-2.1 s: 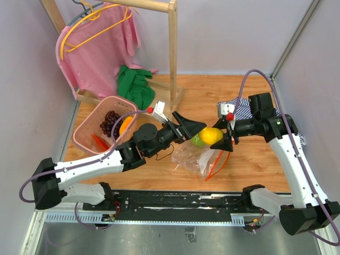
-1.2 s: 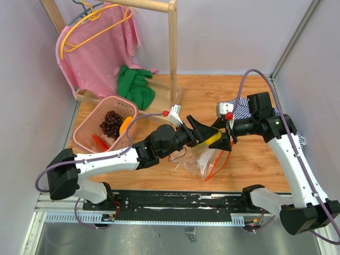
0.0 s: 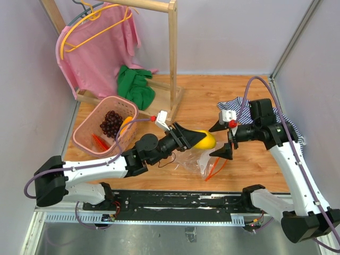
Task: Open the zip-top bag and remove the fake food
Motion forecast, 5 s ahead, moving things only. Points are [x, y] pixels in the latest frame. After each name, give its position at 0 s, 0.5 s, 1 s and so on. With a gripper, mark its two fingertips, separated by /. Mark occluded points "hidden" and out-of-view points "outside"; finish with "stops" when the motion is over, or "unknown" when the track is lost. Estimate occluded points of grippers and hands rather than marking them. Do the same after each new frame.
yellow fake lemon: [203, 140] [190, 138] [173, 131] hidden hidden hidden hidden hidden [113, 140] [113, 140] hidden
robot's left gripper: [200, 135]/[205, 133] [187, 131]/[194, 133] [171, 123]/[180, 129] [147, 111]/[159, 116] [124, 106]/[137, 109] [111, 106]/[124, 106] [108, 108]/[121, 107] [101, 110]/[119, 104] [105, 106]/[123, 103] [127, 111]/[138, 112] [160, 132]/[167, 137]

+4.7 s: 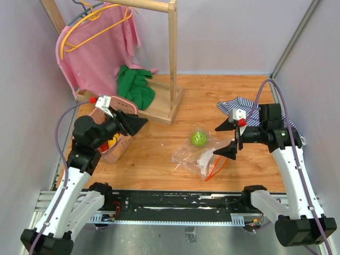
bumpy green fake fruit: [199, 139] [199, 139] [199, 139] [199, 139] [198, 137] [197, 133] [197, 131] hidden hidden [194, 141] [194, 141]
clear zip-top bag with orange seal: [202, 154] [202, 154] [202, 154] [202, 154] [202, 152] [203, 147] [203, 146] [204, 150] [205, 152] stops
robot's left gripper: [138, 116]/[147, 119] [172, 141]/[179, 147] [195, 154]/[205, 162] [213, 156]/[223, 164] [217, 159]/[221, 162] [215, 151]/[215, 151] [216, 141]/[216, 141] [221, 142]/[221, 142] [206, 137]/[213, 141] [181, 138]/[193, 140] [184, 135]/[196, 136]
robot's right gripper: [213, 152]/[215, 130] [215, 153]/[218, 133] [226, 145]/[236, 132] [231, 142]/[244, 132] [231, 142]/[244, 132] [230, 143]/[242, 132] [228, 142]/[231, 137] [223, 141]/[225, 140] [222, 141]/[224, 140] [219, 143]/[221, 142] [218, 144]/[220, 143]

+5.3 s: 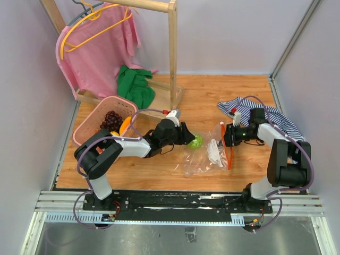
bumpy green fake fruit: [195, 141] [197, 141] [197, 146] [198, 146] [200, 147] [203, 149] [206, 152] [202, 151] [202, 151] [203, 151] hidden
robot's left gripper: [188, 136]/[194, 136] [193, 134]/[193, 134] [187, 144]/[187, 144] [188, 145]/[189, 145] [194, 145]/[195, 145] [200, 143]/[200, 143] [200, 144]/[200, 144] [188, 140]/[196, 141] [183, 148]/[191, 149] [192, 151]/[195, 152] [199, 147]/[199, 147]
robot's right gripper: [218, 145]/[220, 144] [216, 146]/[218, 146] [212, 145]/[215, 144] [205, 148]/[209, 145] [202, 149]/[208, 144] [201, 151]/[208, 145] stops

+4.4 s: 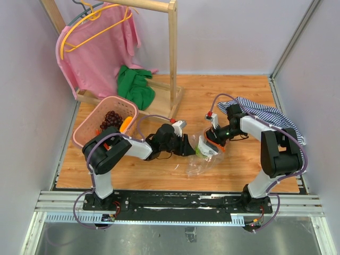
bumpy green fake fruit: [203, 151] hidden hidden hidden hidden [219, 140] [227, 139] [232, 138] [231, 136] [230, 136] [226, 138]
clear zip-top bag with orange seal: [206, 151] [205, 150] [205, 148] [205, 147] [205, 145] [204, 144] [203, 146] stops
robot's left gripper: [191, 151]/[195, 152] [199, 147]/[199, 147] [201, 146]/[201, 146] [194, 147]/[194, 147] [189, 147]/[189, 147] [187, 145]/[188, 145] [184, 140]/[187, 141] [178, 138]/[186, 140] [173, 132]/[183, 139] [187, 139]/[197, 154] [205, 137]/[213, 157]
robot's right gripper: [203, 153]/[208, 147] [203, 153]/[209, 145] [202, 152]/[208, 145] [204, 150]/[209, 143] [209, 144]/[214, 138] [216, 142]/[221, 137] [223, 141]/[229, 136] [229, 140]/[235, 135] [228, 138]/[233, 132] [227, 138]/[230, 132] [224, 142]/[226, 134]

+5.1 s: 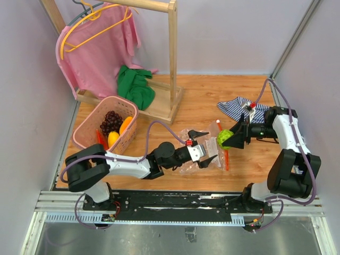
bumpy green fake fruit: [225, 139] [224, 139] [223, 139] [218, 140] [211, 143] [192, 142] [163, 123] [134, 112] [117, 110] [113, 124] [114, 126]
robot's left gripper: [209, 134]/[218, 155] [220, 131]/[229, 151] [221, 131]/[230, 147] [220, 132]/[230, 148] [207, 137]/[218, 151] [188, 137]/[200, 150] [157, 119]/[171, 126] [129, 112]/[143, 113] [111, 112]/[123, 107] [102, 126]/[115, 115] [98, 122]/[111, 109]

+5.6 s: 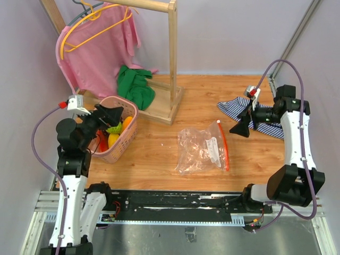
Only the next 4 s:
robot's left gripper: [107, 109]/[122, 107] [119, 109]/[133, 111] [121, 101]/[134, 106] [118, 92]/[130, 100] [117, 93]/[129, 102] [117, 94]/[129, 103] [116, 96]/[129, 103] stops
robot's right gripper: [230, 130]/[237, 117] [242, 107]/[258, 92] [246, 87]/[266, 76] [246, 88]/[267, 75] [248, 92]/[272, 79] [248, 95]/[270, 82] [248, 95]/[272, 82] [250, 93]/[274, 82] [250, 94]/[274, 82]

